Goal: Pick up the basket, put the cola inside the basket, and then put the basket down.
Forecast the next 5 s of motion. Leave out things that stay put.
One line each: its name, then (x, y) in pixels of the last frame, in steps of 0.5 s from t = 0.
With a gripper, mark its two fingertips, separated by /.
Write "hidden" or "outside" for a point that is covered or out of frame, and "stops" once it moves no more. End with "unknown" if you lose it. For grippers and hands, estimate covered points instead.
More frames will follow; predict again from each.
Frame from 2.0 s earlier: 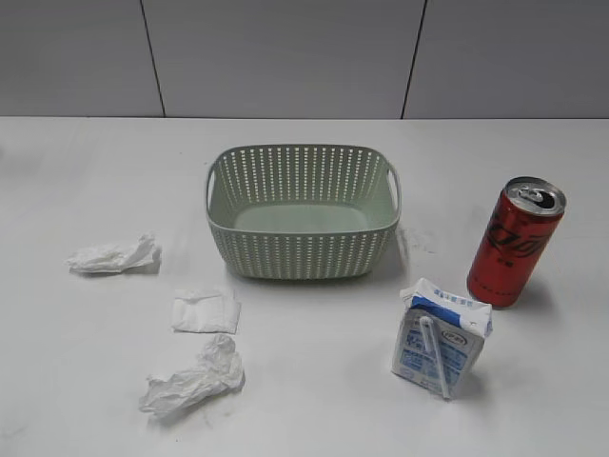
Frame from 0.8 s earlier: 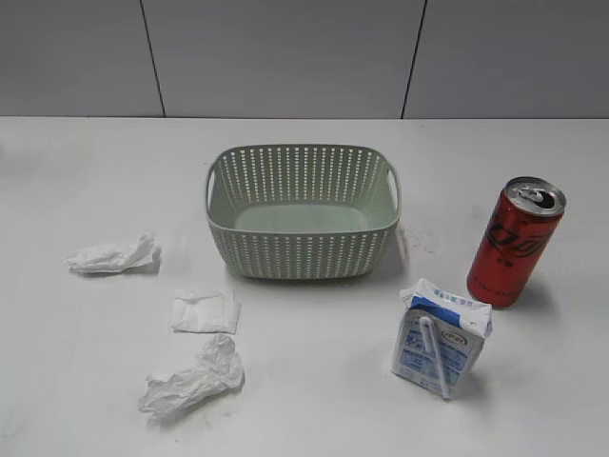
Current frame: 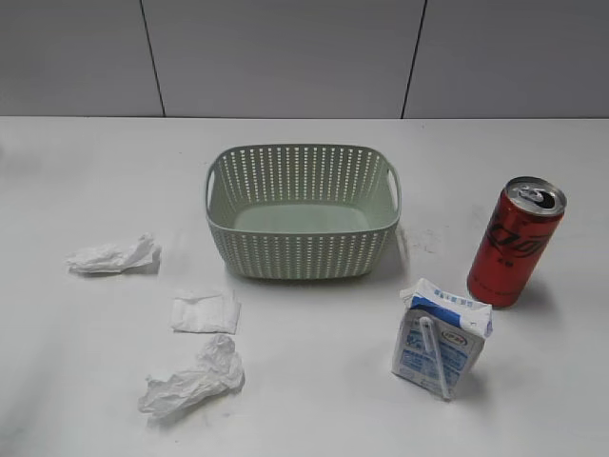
green perforated basket: (304, 211) (304, 211) (304, 211) (306, 210) (311, 207) (317, 204) (314, 171) (278, 176) (238, 250) (247, 244) (248, 243)
robot's left gripper: outside outside (121, 96)/(175, 99) (180, 176)/(230, 184) (198, 211)/(244, 216) (232, 216)/(235, 216) (229, 169)/(229, 169) (177, 175)/(178, 175) (146, 259)/(146, 259) (160, 246)/(160, 246) (160, 245)/(161, 245)
robot's right gripper: outside outside outside outside outside outside outside outside outside (577, 156)/outside (501, 182)/(570, 179)

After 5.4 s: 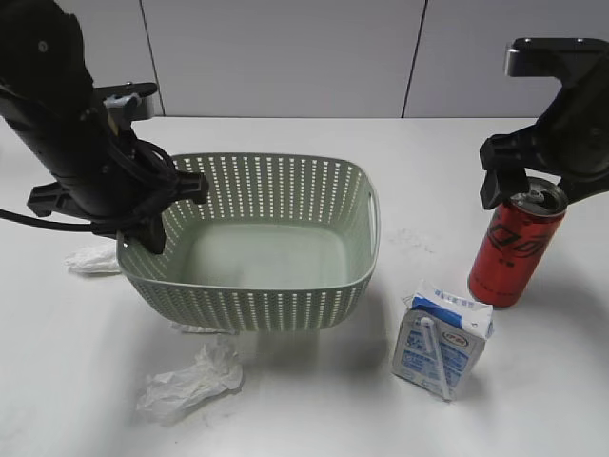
green perforated basket: (248, 242) (250, 241) (259, 230) (263, 230) (258, 234) (256, 237) (255, 240) (241, 229) (253, 186) (274, 179) (283, 207)
red cola can: (516, 242) (517, 243) (501, 122) (387, 67) (322, 171) (294, 215) (292, 217) (275, 200) (281, 154) (299, 149) (308, 182)
robot's left gripper: (160, 245)/(161, 245) (162, 246)/(162, 246) (171, 238)/(171, 238) (176, 236)/(177, 236) (171, 238)/(171, 238) (169, 239)/(169, 239) (170, 240)/(170, 240) (161, 244)/(161, 244) (168, 174)/(168, 174) (211, 213)/(211, 213) (209, 223)/(212, 223)
robot's right gripper: (489, 202)/(555, 200) (496, 219)/(546, 218) (474, 85)/(524, 75) (326, 28)/(381, 9) (269, 191)/(312, 169) (252, 196)/(307, 166) (299, 47)/(359, 29) (492, 18)/(547, 16) (595, 57)/outside outside outside

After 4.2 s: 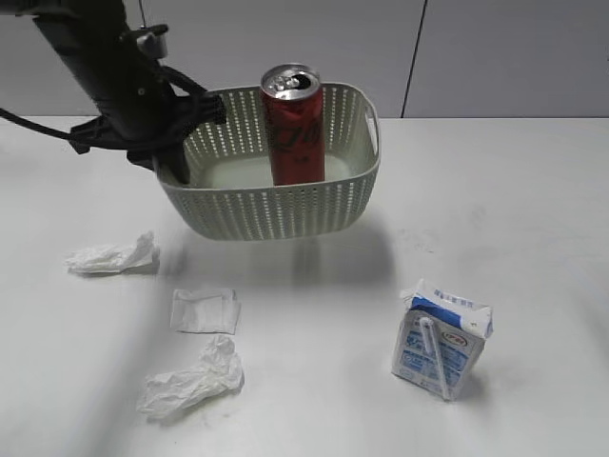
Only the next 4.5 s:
green perforated basket: (268, 162) (278, 190) (287, 219) (289, 226) stops
red cola can: (294, 129) (303, 162) (311, 195) (313, 203) stops
robot's left gripper: (187, 178)/(188, 178) (212, 222)/(212, 222) (202, 222)/(226, 219) (163, 204)/(223, 198) (31, 128)/(100, 122) outside outside outside outside outside

